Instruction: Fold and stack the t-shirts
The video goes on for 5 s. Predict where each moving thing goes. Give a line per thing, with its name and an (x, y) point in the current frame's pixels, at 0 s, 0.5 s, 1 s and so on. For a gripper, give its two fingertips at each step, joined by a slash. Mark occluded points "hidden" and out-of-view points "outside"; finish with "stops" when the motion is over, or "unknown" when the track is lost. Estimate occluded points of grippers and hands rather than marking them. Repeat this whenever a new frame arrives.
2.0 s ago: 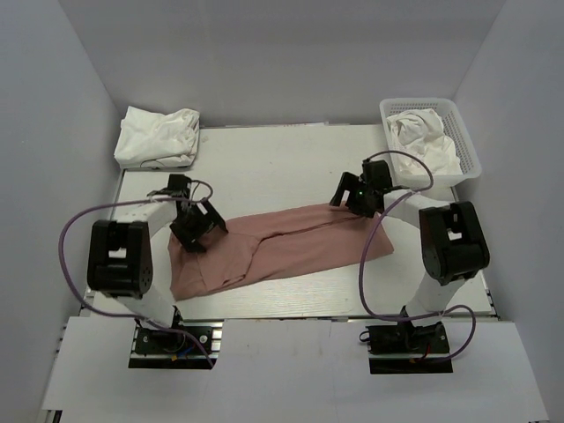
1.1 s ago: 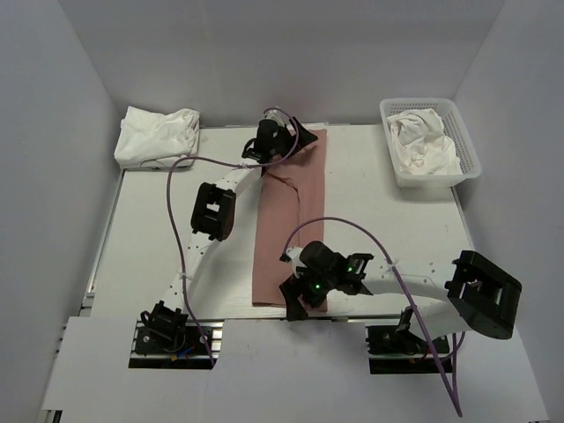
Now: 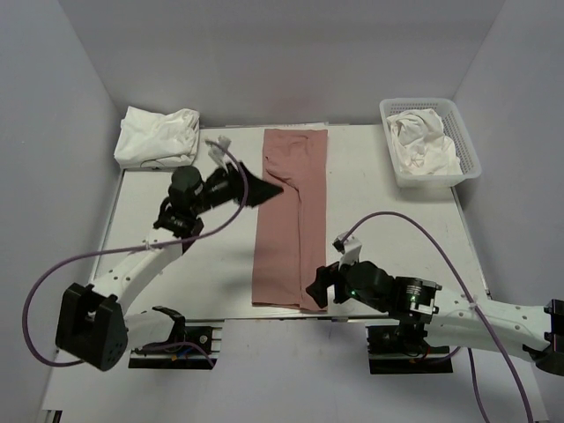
pink t-shirt with pixel print: (291, 219) (291, 219) (291, 219) (291, 219) (291, 219) (292, 217) (293, 201) (293, 189) (293, 184) stops
robot's left gripper: (271, 184)/(282, 186) (244, 294)/(261, 287) (246, 309)/(255, 306) (252, 307)/(257, 304) (254, 296)/(261, 294) (261, 289)/(261, 289) (267, 248)/(267, 248) (269, 201)/(269, 201) (270, 186)/(270, 186) (249, 182)/(271, 172) (232, 217)/(255, 207)
robot's right gripper: (306, 288)/(329, 277) (310, 312)/(333, 300) (313, 310)/(333, 303) (308, 308)/(325, 302) (307, 307)/(323, 301) (318, 299)/(318, 299) (318, 251)/(318, 251) (321, 208)/(321, 208) (319, 189)/(319, 189) (307, 180)/(333, 180) (287, 198)/(311, 196)

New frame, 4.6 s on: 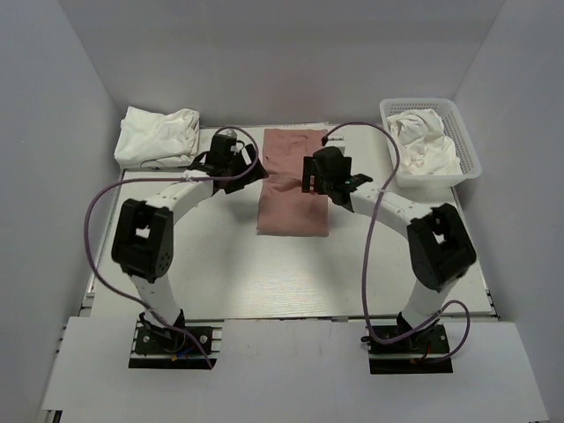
pink t-shirt with pixel print: (293, 183) (293, 183) (293, 183) (293, 183) (293, 184) (292, 188) (289, 195) (285, 194) (284, 186) (283, 182) (282, 179)
robot's left gripper: (245, 185)/(267, 175) (230, 223)/(253, 213) (229, 225)/(252, 216) (253, 224)/(272, 216) (265, 231)/(265, 231) (265, 233)/(265, 233) (266, 236)/(266, 236) (259, 201)/(259, 201) (252, 165)/(252, 165) (254, 156)/(254, 156) (239, 152)/(261, 142)
robot's right gripper: (307, 182)/(333, 182) (285, 197)/(308, 195) (282, 157)/(306, 156) (313, 218)/(337, 219) (313, 230)/(336, 233) (319, 232)/(322, 233) (322, 238)/(322, 238) (319, 205)/(319, 205) (314, 164)/(314, 164) (307, 155)/(310, 156) (298, 149)/(317, 154)

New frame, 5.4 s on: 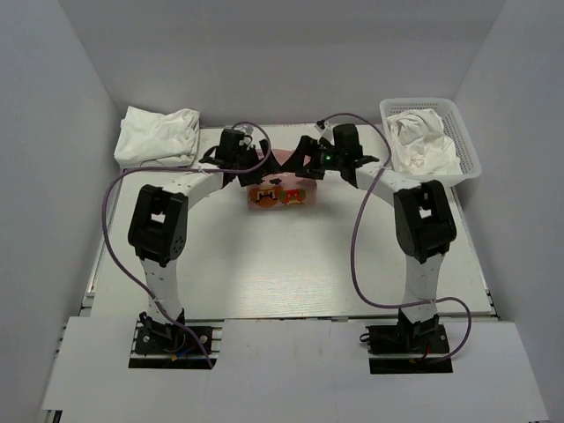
pink t-shirt with pixel print: (282, 179) (284, 181) (282, 182) (282, 182) (281, 182) (281, 182) (281, 182) (289, 181) (240, 163) (200, 152) (189, 129)
robot's left gripper: (262, 179)/(282, 170) (264, 196)/(282, 186) (267, 150)/(286, 142) (260, 158)/(277, 149) (246, 152)/(266, 145) (231, 177)/(253, 171) (246, 184)/(264, 179) (266, 182)/(266, 182) (225, 150)/(225, 150) (184, 129)/(185, 129) (170, 109)/(171, 109)
robot's right gripper: (281, 169)/(296, 174) (287, 187)/(300, 194) (288, 154)/(304, 157) (291, 154)/(304, 160) (298, 165)/(314, 169) (314, 211)/(333, 212) (327, 222)/(348, 222) (342, 222)/(366, 224) (349, 222)/(375, 224) (346, 229)/(371, 230) (335, 224)/(358, 225)

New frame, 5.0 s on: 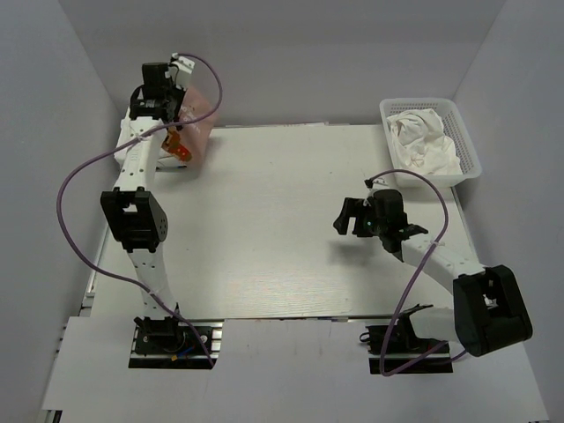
pink t-shirt with pixel print: (189, 129) (160, 124) (157, 129) (163, 115) (165, 126) (167, 135) stops
robot's left gripper: (168, 106)/(168, 106) (140, 110)/(141, 110) (141, 116)/(141, 116) (158, 93)/(158, 93) (159, 96)/(160, 96) (143, 130)/(145, 130) (138, 121)/(141, 122) (141, 115)/(145, 116) (117, 134)/(140, 132) (127, 123)/(138, 115) (127, 124)/(140, 114)
robot's right gripper: (335, 223)/(358, 224) (329, 215)/(352, 217) (326, 213)/(348, 214) (326, 214)/(349, 216) (327, 217)/(350, 219) (324, 215)/(346, 219) (323, 211)/(346, 215) (323, 213)/(346, 217) (324, 211)/(347, 215) (323, 212)/(346, 216) (320, 209)/(342, 212)

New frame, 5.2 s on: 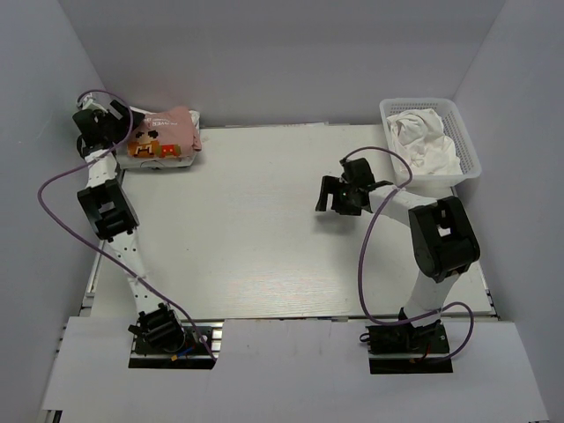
robot's left gripper: (128, 127)/(141, 115) (134, 119)/(136, 118) (142, 123)/(144, 123) (139, 105)/(141, 105) (128, 123)/(147, 117) (118, 108)/(140, 100) (152, 123)/(173, 116) (156, 121)/(175, 113) (178, 112)/(203, 111) (167, 127)/(193, 128) (168, 135)/(190, 137)
robot's right gripper: (317, 209)/(340, 212) (311, 208)/(334, 210) (308, 208)/(331, 210) (308, 208)/(331, 210) (309, 206)/(331, 208) (309, 210)/(332, 211) (310, 213)/(333, 214) (310, 213)/(333, 213) (313, 222)/(336, 222) stops

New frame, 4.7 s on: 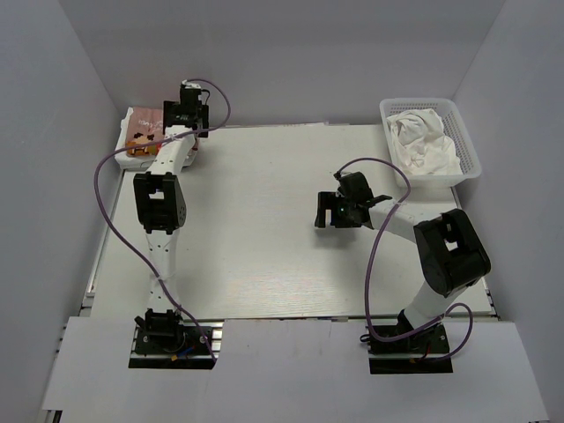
robot's left gripper: (169, 130)/(194, 132) (172, 134)/(183, 135) (168, 122)/(168, 123) (183, 139)/(184, 139) (176, 133)/(189, 137) (182, 133)/(206, 137) (170, 135)/(194, 137) (167, 140)/(187, 142) (169, 141)/(174, 141) (163, 143)/(186, 145) (170, 129)/(196, 129)

